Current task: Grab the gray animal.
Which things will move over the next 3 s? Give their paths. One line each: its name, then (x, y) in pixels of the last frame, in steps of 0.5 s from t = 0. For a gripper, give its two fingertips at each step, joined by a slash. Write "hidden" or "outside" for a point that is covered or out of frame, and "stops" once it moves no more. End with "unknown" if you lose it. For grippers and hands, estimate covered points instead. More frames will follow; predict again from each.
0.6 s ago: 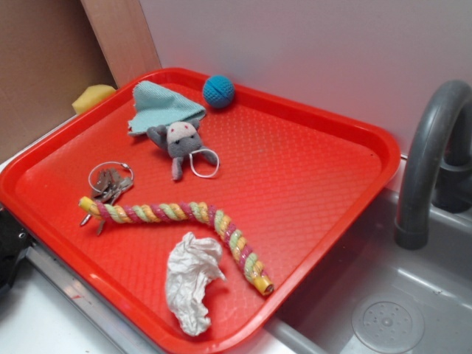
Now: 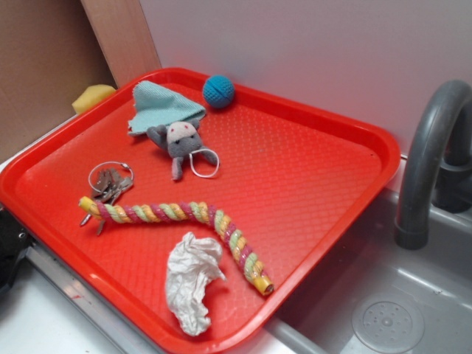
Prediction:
gray plush animal: (181, 145) (181, 145) (181, 145) (190, 141) (204, 135) (174, 133) (76, 55)
robot's right gripper: outside (56, 11)/(46, 45) (135, 40)/(103, 76) (187, 118)/(142, 141) (224, 147)/(181, 168) (202, 156)/(171, 171) (81, 63)/(58, 83)

